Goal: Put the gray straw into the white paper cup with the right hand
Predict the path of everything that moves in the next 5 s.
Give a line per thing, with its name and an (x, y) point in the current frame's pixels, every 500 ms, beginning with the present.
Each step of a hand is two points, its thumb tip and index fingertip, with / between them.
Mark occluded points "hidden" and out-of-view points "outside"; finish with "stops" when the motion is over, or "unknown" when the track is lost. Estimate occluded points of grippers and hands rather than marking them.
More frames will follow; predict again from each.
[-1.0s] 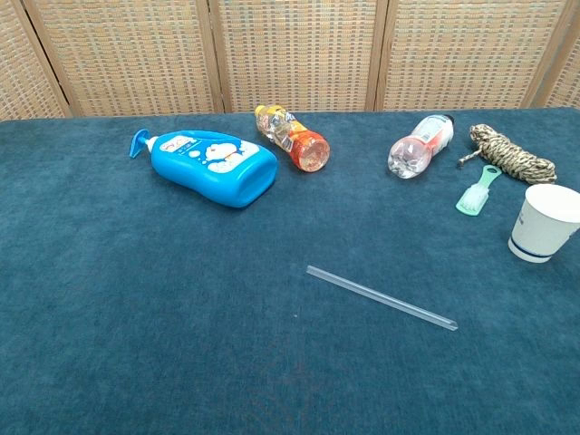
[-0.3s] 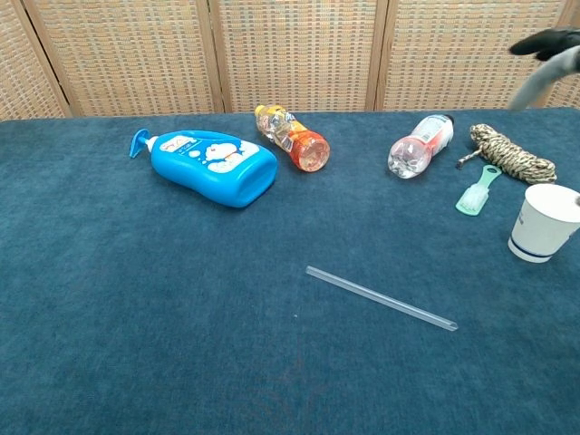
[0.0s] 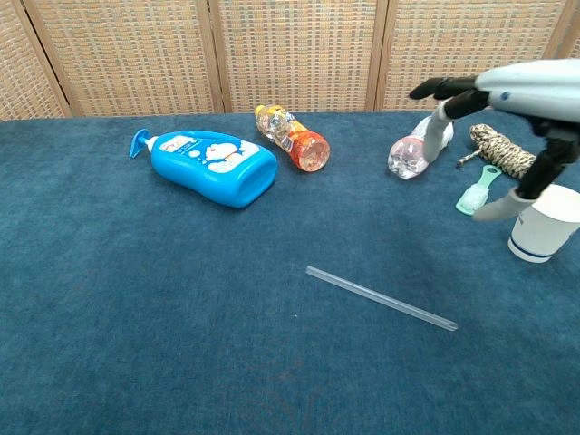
translucent gray straw: (382, 298) (382, 298) (382, 298) (382, 298) (379, 310) (377, 335) (382, 349) (381, 345) (373, 324) (364, 225) (443, 111)
right five-fingered robot hand: (475, 217)/(429, 160) (359, 264)/(347, 237) (344, 276)/(337, 252) (340, 291)/(334, 266) (336, 317)/(330, 293) (340, 362)/(325, 337) (341, 365)/(332, 346) (341, 362)/(337, 349) (337, 339)/(333, 331) (333, 227)/(330, 220) (424, 84)/(422, 76)

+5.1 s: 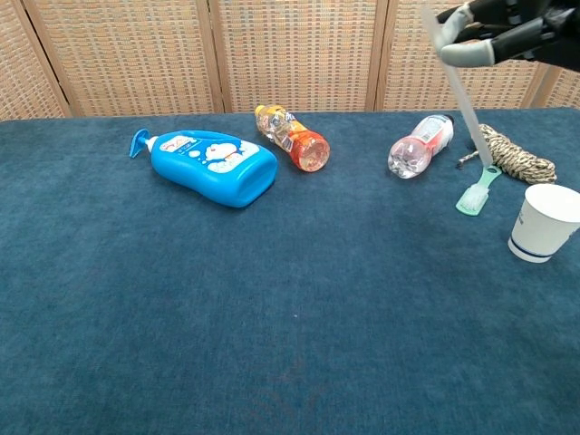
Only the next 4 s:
translucent gray straw: (459, 88) (573, 90) (561, 126) (550, 145) (546, 158) (539, 176) (531, 191) stops
right five-fingered robot hand: (442, 55)/(440, 47) (565, 43)/(569, 35) (556, 92)/(554, 86) (543, 113)/(541, 107) (539, 131)/(537, 125) (534, 150)/(534, 139) (543, 155)/(537, 119) (564, 141)/(546, 78) outside

